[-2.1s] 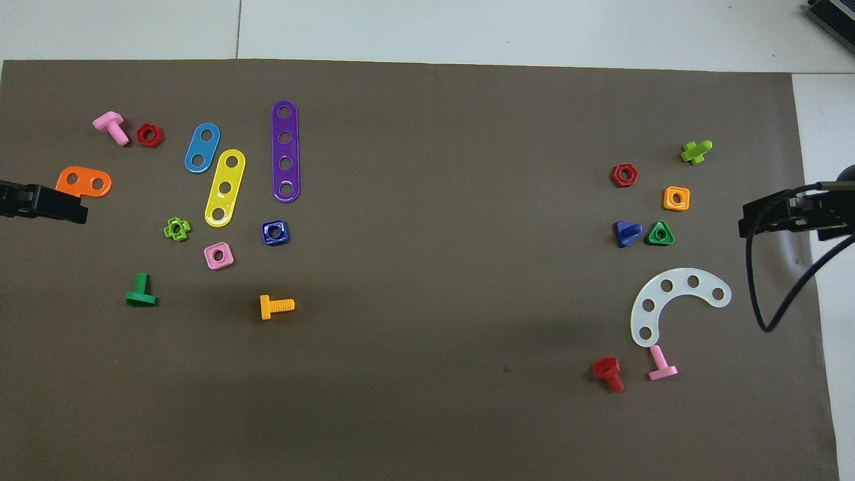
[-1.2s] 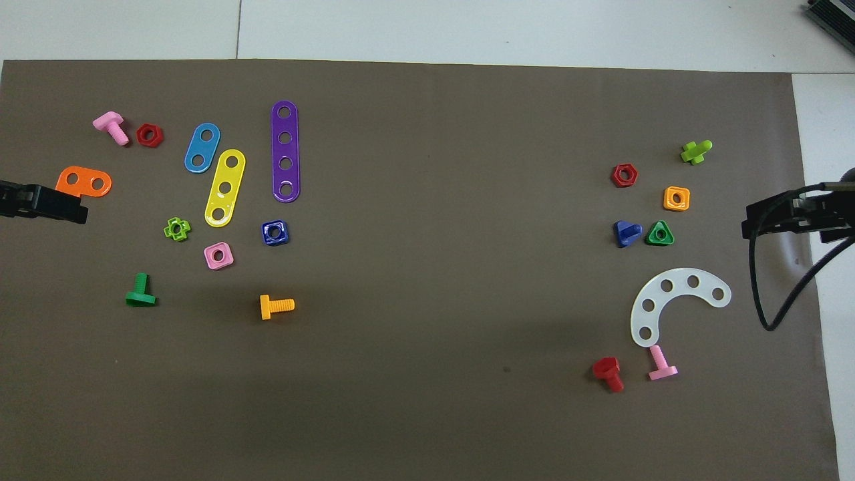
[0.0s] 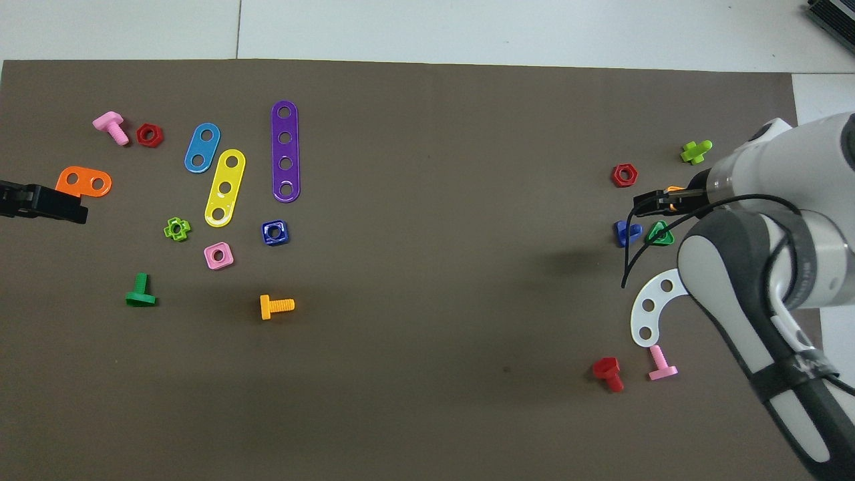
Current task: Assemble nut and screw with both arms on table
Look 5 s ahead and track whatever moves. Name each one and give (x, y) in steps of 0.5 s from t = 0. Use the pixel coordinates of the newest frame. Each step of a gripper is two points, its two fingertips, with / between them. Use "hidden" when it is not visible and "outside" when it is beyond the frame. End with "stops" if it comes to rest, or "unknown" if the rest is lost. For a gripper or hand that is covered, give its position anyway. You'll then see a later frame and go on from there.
blue triangular-head screw: (627, 234) (627, 234) (627, 234) (625, 234) (626, 228) (613, 195) (470, 210) hidden hidden (410, 235) (410, 235)
robot's left gripper: (77, 213)/(9, 208) (77, 213)/(9, 208) (77, 213)/(9, 208) (77, 213)/(9, 208) (77, 213)/(9, 208) (77, 213)/(9, 208) (77, 213)/(9, 208) (85, 214)/(17, 207) (102, 217)/(35, 211) (179, 204)/(117, 203) (241, 192)/(188, 197)
robot's right gripper: (678, 212)/(628, 216) (651, 218)/(617, 224) (643, 223)/(619, 228) (637, 227)/(621, 231) (637, 217)/(628, 218) (580, 180)/(569, 180) (461, 204)/(449, 202) (424, 218)/(414, 216) (418, 227)/(401, 225) (502, 191)/(449, 175) (653, 172)/(592, 154)

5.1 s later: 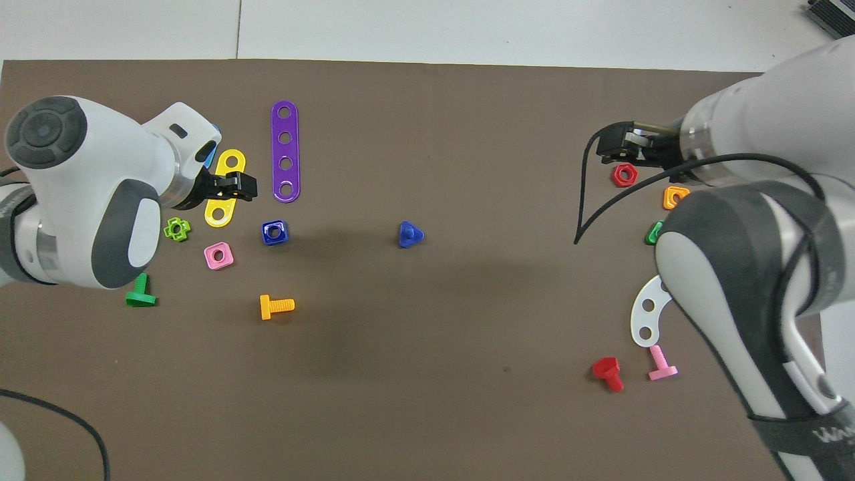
blue square nut: (274, 232) (274, 232) (274, 232) (273, 232) (278, 218) (344, 214) (384, 220) (410, 230) hidden hidden hidden
robot's left gripper: (248, 192)/(198, 197) (288, 210)/(247, 216) (290, 224)/(255, 230) (284, 232)/(262, 235) (290, 214)/(266, 217) (358, 209)/(333, 213) (404, 221)/(379, 225) (417, 230)/(393, 233) stops
robot's right gripper: (678, 174)/(616, 156) (805, 212)/(735, 198) (813, 239)/(741, 229) stops

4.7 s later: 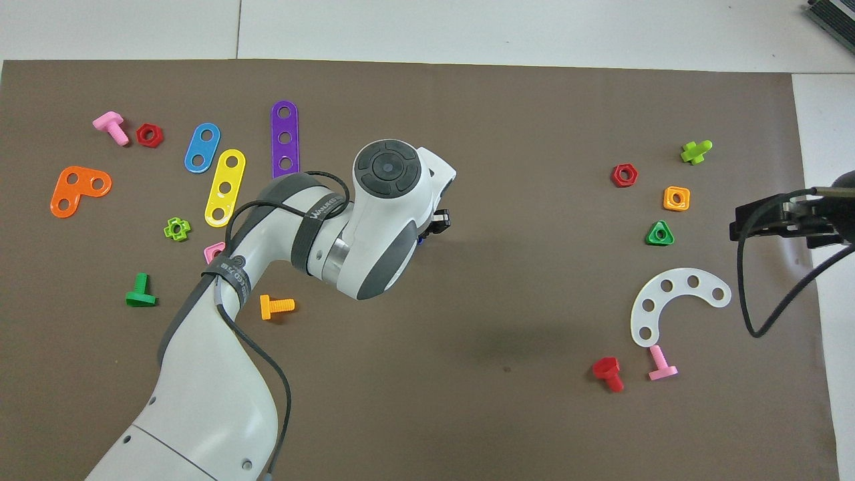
robot's left gripper: (422, 230)/(398, 233) (422, 231)/(399, 234) (421, 233)/(398, 236) (417, 237)/(394, 241) (412, 213)/(388, 218) (415, 216)/(392, 221) (417, 222)/(394, 227) stops

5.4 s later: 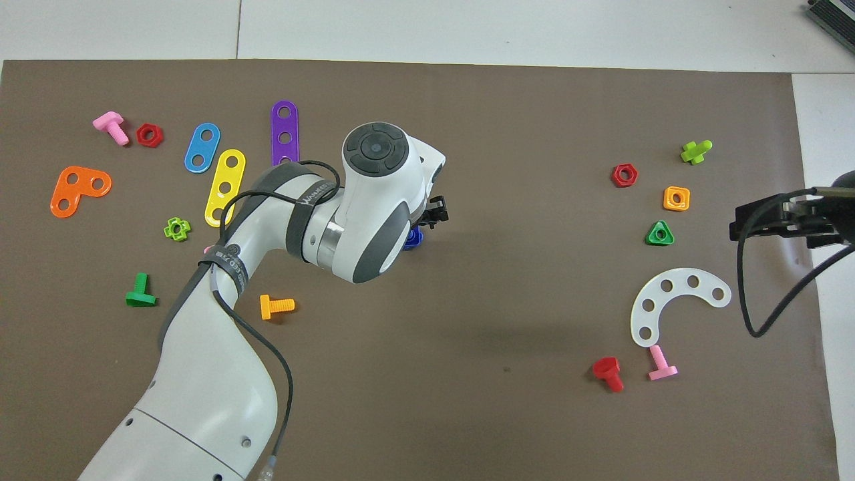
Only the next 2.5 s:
robot's left gripper: (427, 215)/(380, 227) (288, 148)/(232, 166) (138, 183)/(70, 186) (108, 228)/(39, 229) (106, 218)/(37, 218) (97, 204)/(23, 203)

